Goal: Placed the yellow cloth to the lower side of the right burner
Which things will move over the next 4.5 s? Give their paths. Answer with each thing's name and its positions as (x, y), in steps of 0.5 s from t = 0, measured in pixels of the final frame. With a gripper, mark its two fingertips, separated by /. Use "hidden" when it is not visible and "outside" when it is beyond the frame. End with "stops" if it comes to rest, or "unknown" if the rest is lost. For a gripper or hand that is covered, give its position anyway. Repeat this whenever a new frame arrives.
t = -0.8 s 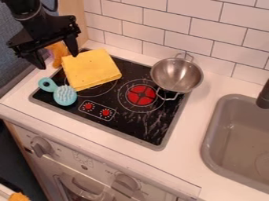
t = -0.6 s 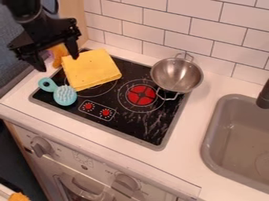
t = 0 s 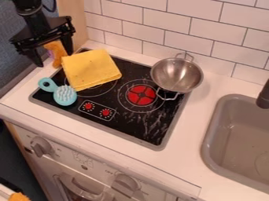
folded yellow cloth: (91, 69) (91, 69) (91, 70) (91, 70) (99, 80) (109, 92) (119, 104) (126, 113) (129, 116) (129, 116)
black robot gripper: (41, 66)/(70, 55) (60, 67)/(87, 57) (76, 70)/(102, 62) (83, 72)/(108, 66) (91, 82)/(117, 77) (101, 95)/(128, 90) (110, 107)/(139, 102) (117, 115)/(147, 111) (117, 109)/(149, 104) (113, 89)/(148, 81)

